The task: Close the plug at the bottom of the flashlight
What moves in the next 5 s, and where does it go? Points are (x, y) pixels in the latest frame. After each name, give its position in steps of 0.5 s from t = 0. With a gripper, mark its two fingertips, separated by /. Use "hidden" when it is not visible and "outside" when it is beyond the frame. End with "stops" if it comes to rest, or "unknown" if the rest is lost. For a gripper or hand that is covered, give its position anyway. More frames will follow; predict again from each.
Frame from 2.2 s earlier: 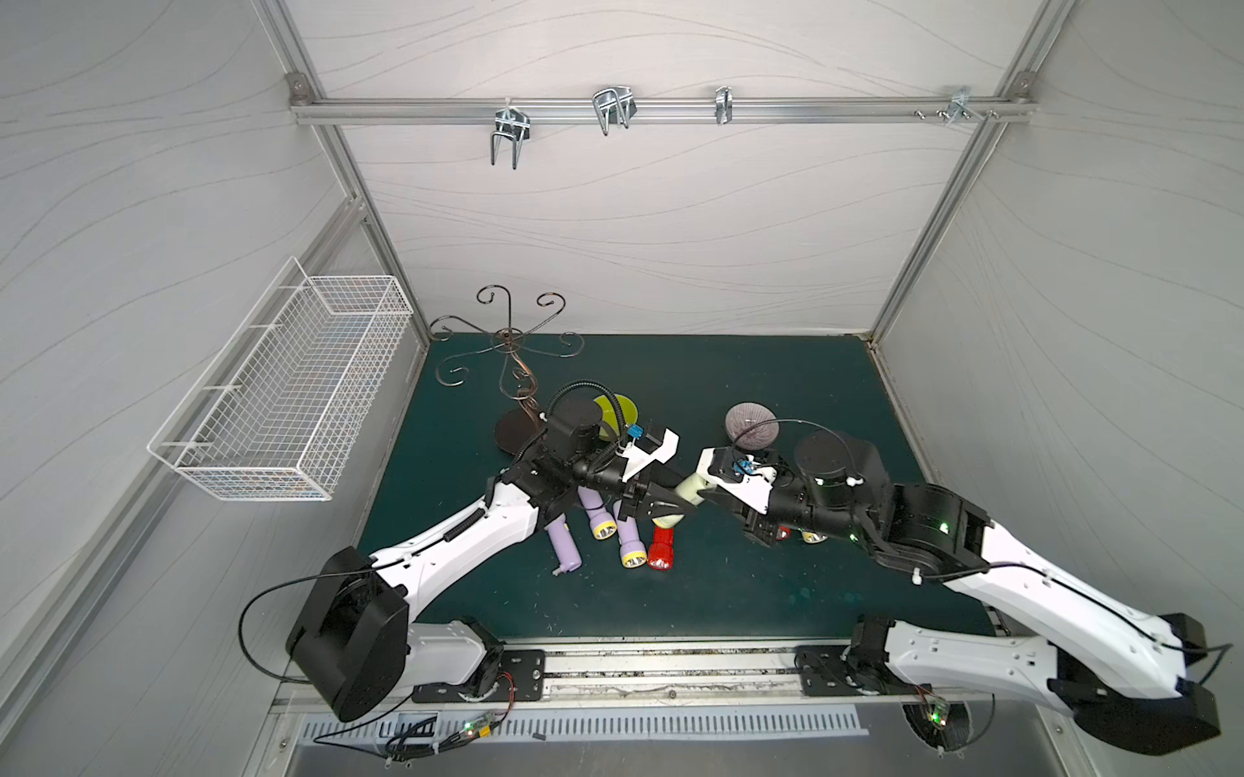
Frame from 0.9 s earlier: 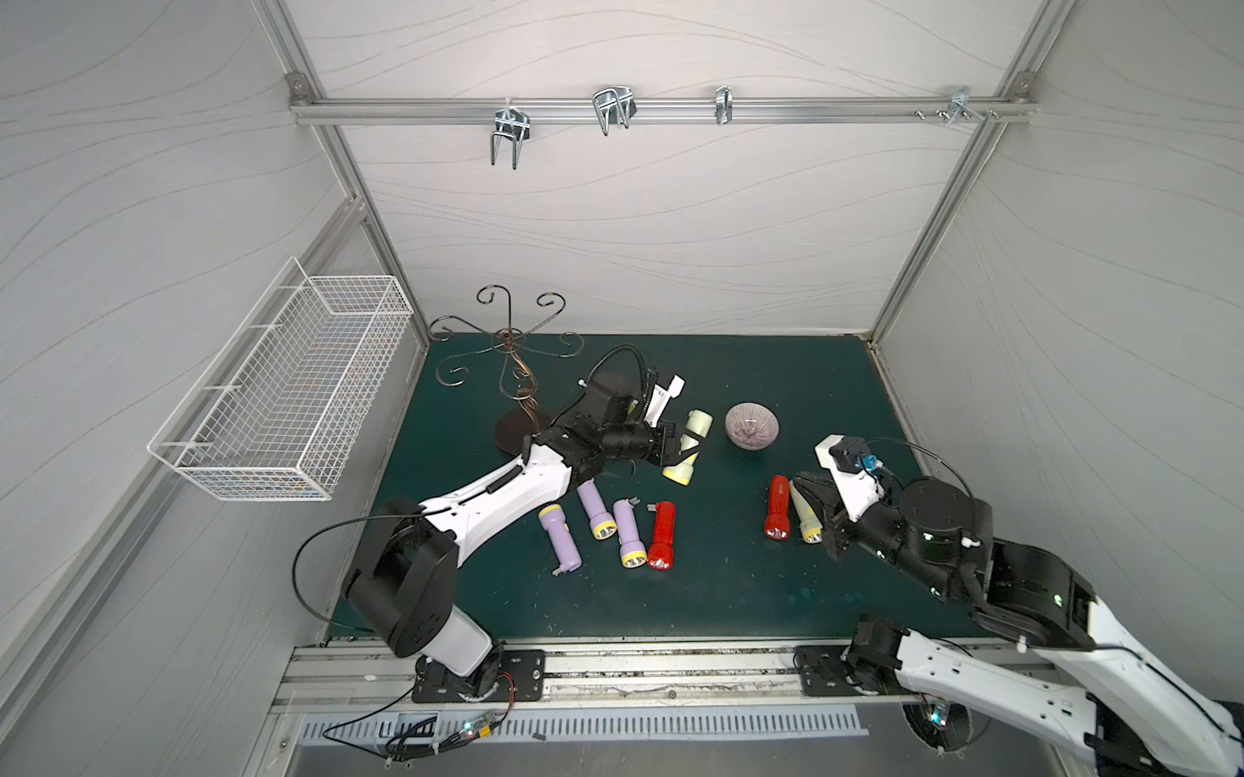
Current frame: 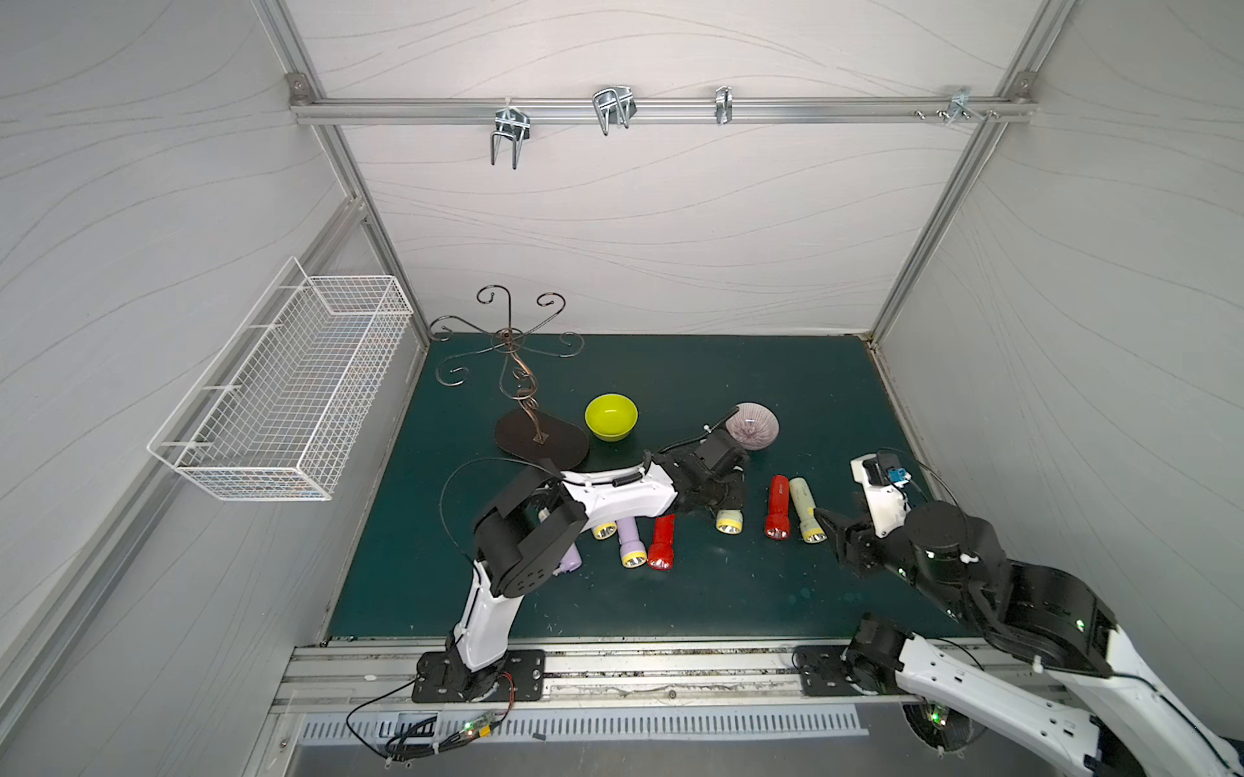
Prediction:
pale green flashlight: (729, 499) (737, 503) (709, 472) (719, 474) (718, 471) (726, 475) (740, 487) (750, 504) stops
left gripper: (741, 501)/(717, 499) (748, 505)/(725, 505) (719, 474)/(697, 472) (729, 472)/(707, 468) (728, 471)/(706, 467) (724, 469)/(706, 457) (708, 464)/(693, 442) (663, 459)/(647, 434) (654, 474)/(638, 449) (665, 501)/(643, 484) (677, 533)/(647, 530)
right gripper: (814, 517)/(822, 509) (803, 526)/(812, 519) (762, 516)/(769, 504) (717, 511)/(731, 495) (708, 499)/(730, 486) (715, 501)/(738, 488) (730, 510)/(752, 496) (739, 521)/(761, 505) (736, 520)/(757, 505) (739, 511)/(756, 495) (751, 502)/(762, 486)

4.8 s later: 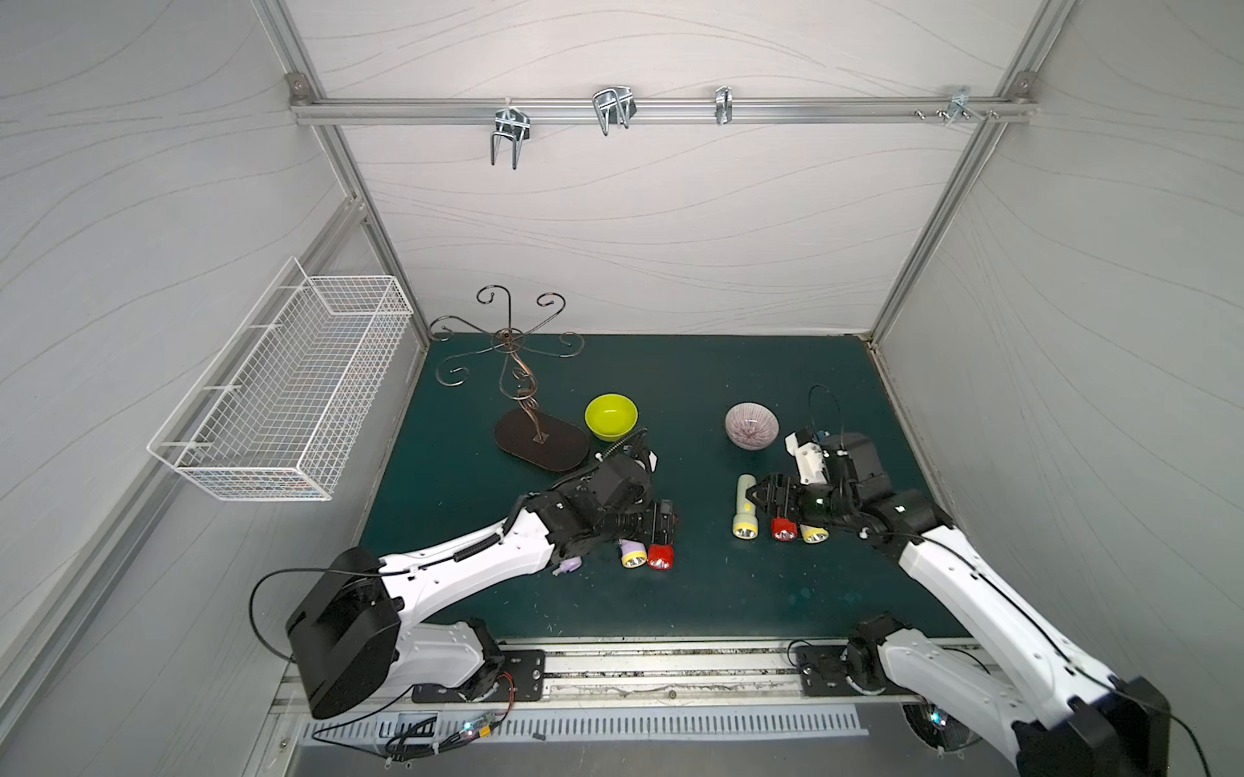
red flashlight: (663, 536) (663, 536) (669, 535) (673, 533) (673, 529) (682, 499) (672, 512) (665, 511) (661, 504) (653, 491) (649, 491)
left gripper: (676, 530)/(647, 526) (678, 538)/(645, 534) (683, 536)/(649, 534) (686, 534)/(654, 532) (686, 533)/(659, 527) (691, 506)/(670, 497) (676, 521)/(660, 510) (672, 522)/(658, 508) (671, 516)/(659, 498) (665, 501)/(653, 484) (661, 501)/(649, 484)
right gripper: (748, 499)/(760, 484) (754, 505)/(766, 490) (751, 505)/(762, 490) (748, 505)/(760, 490) (748, 505)/(760, 490) (761, 499)/(771, 482) (756, 488)/(755, 474) (731, 493)/(732, 466) (702, 502)/(709, 459) (674, 493)/(688, 462) (665, 491)/(672, 470)

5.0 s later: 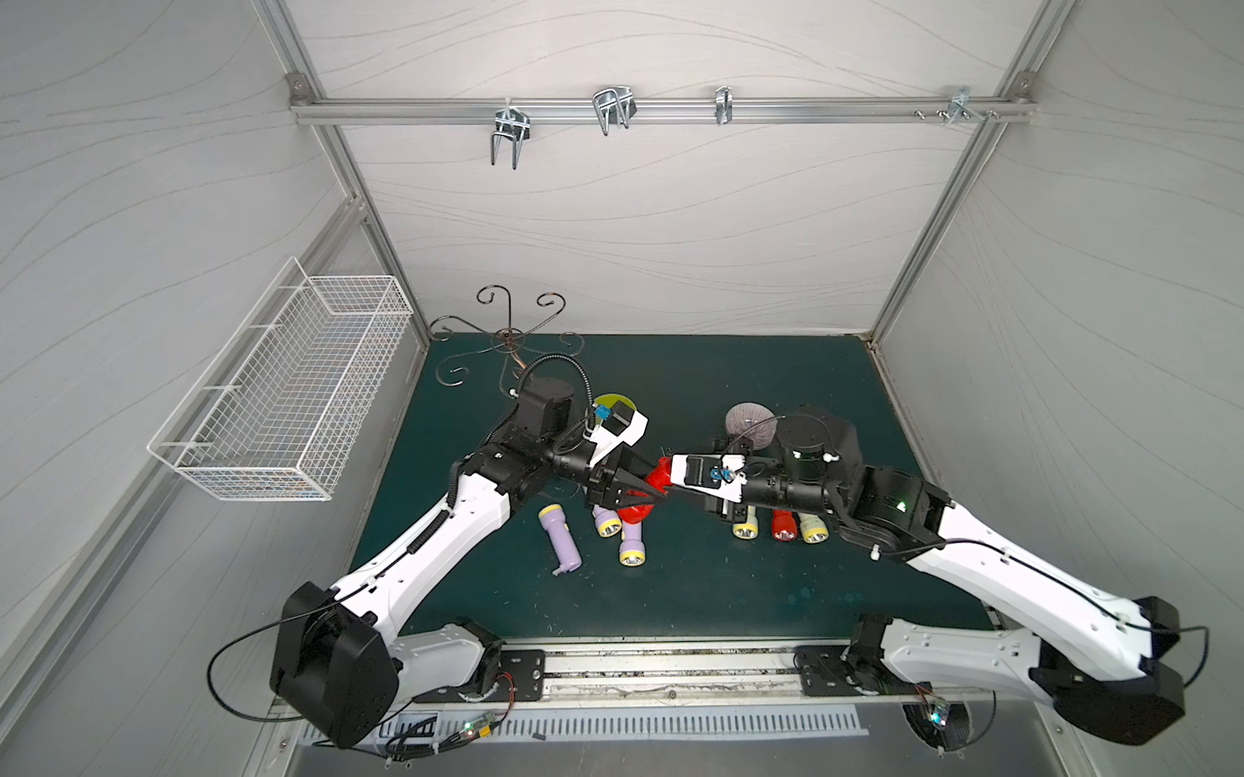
red flashlight: (649, 491) (648, 491) (647, 491) (647, 490) (645, 491) (645, 491) (645, 493) (645, 493) (644, 491) (644, 490) (664, 462)
left gripper: (661, 501)/(649, 484) (659, 501)/(648, 484) (659, 500)/(647, 483) (659, 499)/(647, 482) (657, 501)/(645, 484) (657, 501)/(645, 484) (656, 502)/(645, 485) (655, 503)/(645, 485) (654, 500)/(644, 483) (653, 498)/(644, 480) (675, 468)/(662, 452)
right gripper: (665, 491)/(673, 470) (661, 489)/(668, 471) (671, 476)/(678, 465) (692, 456)/(698, 453) (655, 503)/(671, 472) (663, 490)/(671, 472) (659, 491)/(666, 473) (656, 490)/(664, 473) (661, 485)/(668, 471) (666, 479)/(672, 469) (709, 498)/(713, 490)

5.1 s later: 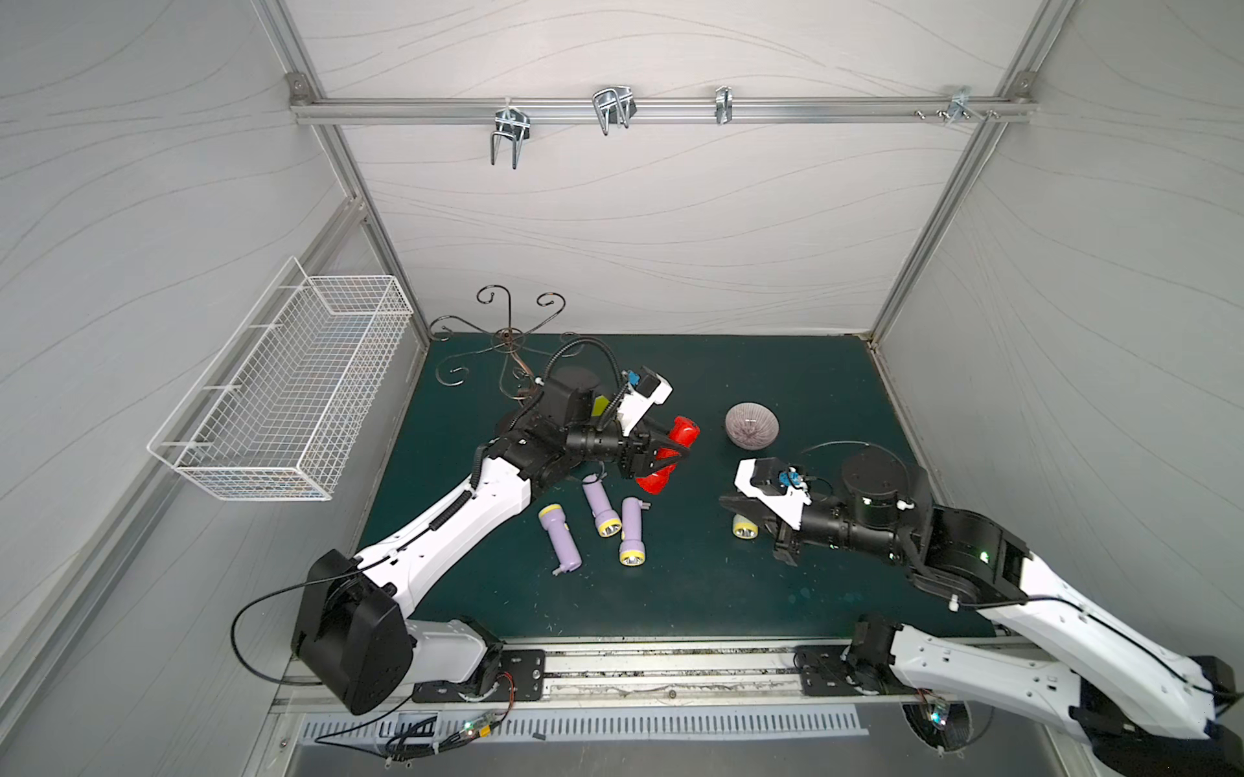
red flashlight: (669, 455) (684, 490) (696, 496) (709, 499) stops
purple flashlight with yellow head: (632, 532) (632, 532) (632, 532) (632, 532) (632, 532) (632, 532) (632, 532) (632, 532) (632, 532) (641, 511) (667, 487)
left gripper: (680, 460)/(667, 445) (692, 493)/(673, 486) (708, 498)/(685, 496) (721, 499)/(697, 497) (729, 499)/(700, 497) (721, 484)/(690, 485) (667, 507)/(636, 509) (651, 538)/(616, 534) (647, 538)/(620, 534) (654, 520)/(628, 515) (671, 503)/(653, 491)
right gripper: (719, 503)/(723, 495) (776, 507)/(783, 499) (791, 521)/(799, 511) (789, 522)/(797, 513) (789, 523)/(797, 513) (786, 524)/(794, 514) (770, 528)/(777, 519) (762, 530)/(770, 523) (760, 532)/(768, 523) (760, 532)/(768, 523) (751, 520)/(772, 496)

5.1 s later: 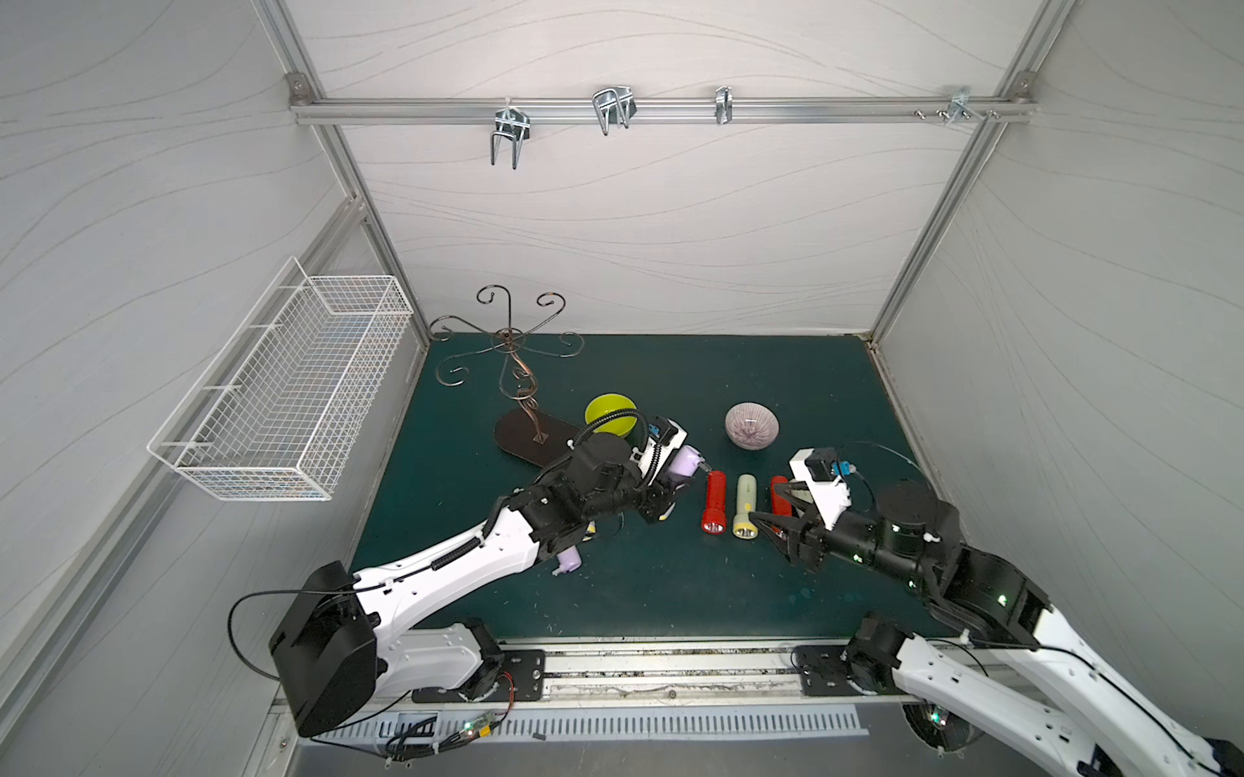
purple flashlight with yellow head: (673, 482) (680, 495) (675, 505) (669, 515) (666, 520) (664, 523) (663, 523) (662, 517) (660, 508) (659, 501) (656, 499)
left gripper: (674, 499)/(659, 486) (694, 501)/(678, 486) (688, 512)/(673, 497) (683, 524)/(669, 508) (679, 530)/(666, 514) (677, 533)/(664, 516) (676, 533)/(663, 515) (676, 528)/(662, 511) (674, 519)/(660, 502) (672, 510)/(659, 495) (670, 508)/(656, 493)
right gripper: (748, 517)/(774, 490) (721, 486)/(731, 453) (710, 495)/(713, 464) (698, 505)/(695, 475) (692, 505)/(687, 480) (690, 499)/(685, 481) (689, 488)/(685, 476) (690, 475)/(686, 463) (689, 480)/(684, 460) (687, 481)/(681, 456) (681, 470)/(676, 455)

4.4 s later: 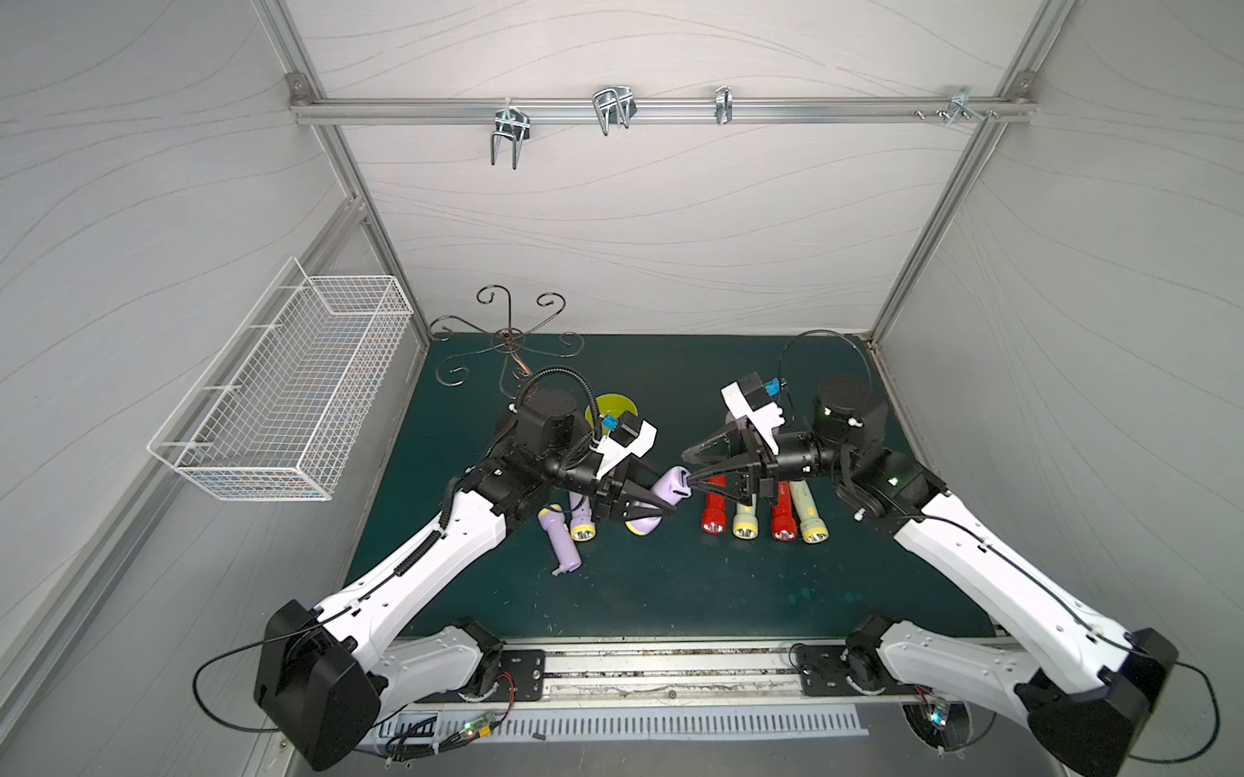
purple flashlight with yellow head: (659, 501) (657, 499) (656, 494) (657, 469) (650, 464) (669, 488) (675, 493) stops
left gripper: (673, 511)/(659, 495) (670, 509)/(657, 493) (669, 503)/(656, 487) (670, 473)/(656, 460) (658, 468)/(642, 459) (680, 494)/(658, 489) (688, 498)/(663, 495) (692, 497)/(663, 495) (677, 503)/(643, 501) (629, 516)/(597, 514) (604, 515)/(571, 514)
right gripper: (688, 484)/(682, 456) (682, 472)/(677, 455) (679, 459)/(675, 451) (704, 440)/(703, 430) (761, 475)/(763, 462) (786, 502)/(790, 488) (790, 507)/(795, 495) (789, 507)/(795, 495) (786, 508)/(792, 497) (779, 511)/(785, 500) (773, 513)/(779, 501)

